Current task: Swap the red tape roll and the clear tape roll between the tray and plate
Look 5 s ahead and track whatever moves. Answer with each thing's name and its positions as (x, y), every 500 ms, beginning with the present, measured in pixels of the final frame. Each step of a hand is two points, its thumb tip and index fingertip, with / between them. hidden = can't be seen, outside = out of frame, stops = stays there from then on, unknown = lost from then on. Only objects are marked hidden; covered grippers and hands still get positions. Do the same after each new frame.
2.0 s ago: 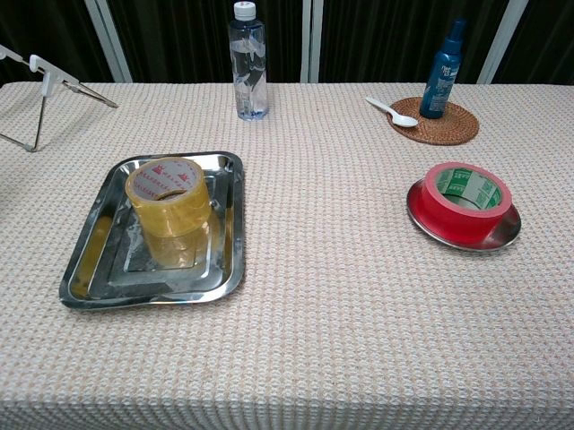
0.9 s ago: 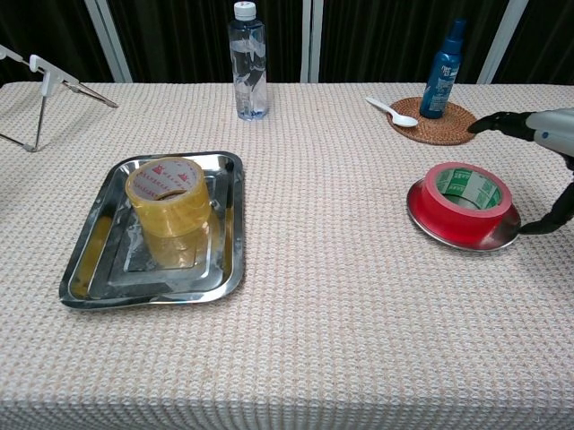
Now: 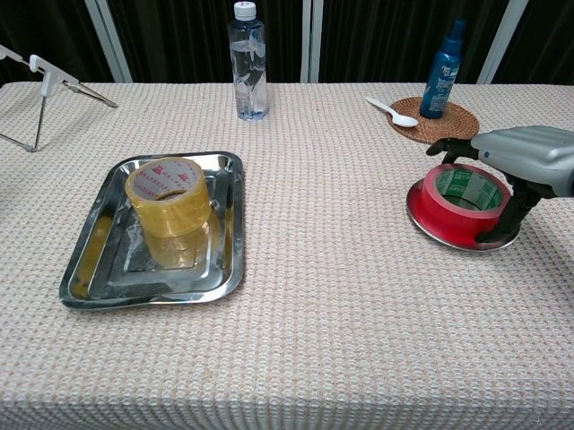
red tape roll: (464, 204) (461, 175) (366, 175) (311, 220) (315, 227) stops
clear yellowish tape roll: (169, 197) (169, 197) (169, 197) (169, 197) (169, 197) (169, 197) (169, 197) (175, 191) (214, 163) (286, 150) (292, 156)
left robot hand: outside outside outside outside outside outside (125, 228)/(179, 144) (151, 225)/(207, 154) (194, 192)/(246, 128) (267, 176)/(316, 120) (257, 163)/(306, 90)
right robot hand: (477, 238)/(428, 152) (474, 212)/(429, 133) (385, 213)/(330, 132) (334, 255)/(273, 176) (398, 216)/(337, 115) (511, 126)/(466, 4) outside outside outside outside outside

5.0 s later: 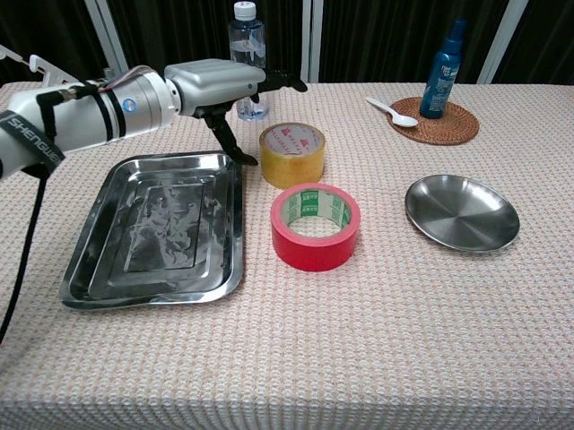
red tape roll: (315, 227) (315, 227) (315, 227) (315, 227) (314, 227) (315, 223) (230, 198) (188, 195) (183, 196) stops
left robot hand: (257, 163)/(306, 90) (239, 207)/(322, 112) (261, 244)/(367, 184) (265, 243)/(373, 205) (268, 243)/(368, 221) (272, 241)/(371, 219) (191, 222)/(283, 187) (145, 208)/(233, 165) (90, 188)/(164, 116) outside outside
right robot hand: outside outside outside outside outside outside outside outside outside (406, 165)/(358, 73) (316, 177)/(274, 102)

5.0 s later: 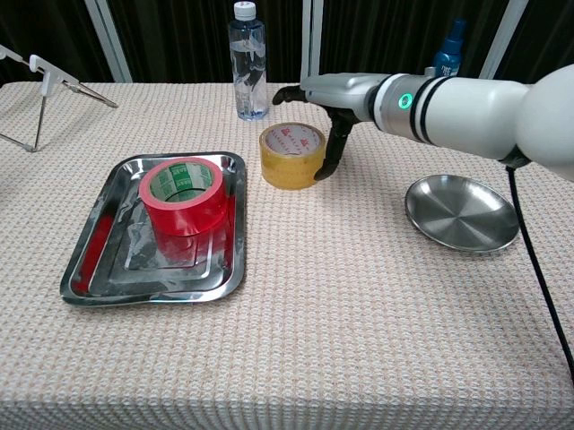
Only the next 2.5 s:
clear yellowish tape roll: (292, 156) (298, 154) (385, 125) (445, 176) (469, 201) (472, 204)
right robot hand: (316, 177)/(274, 102) (303, 173)/(274, 121) (396, 149)/(359, 83) (456, 202)/(416, 135) (489, 223)/(440, 131) outside

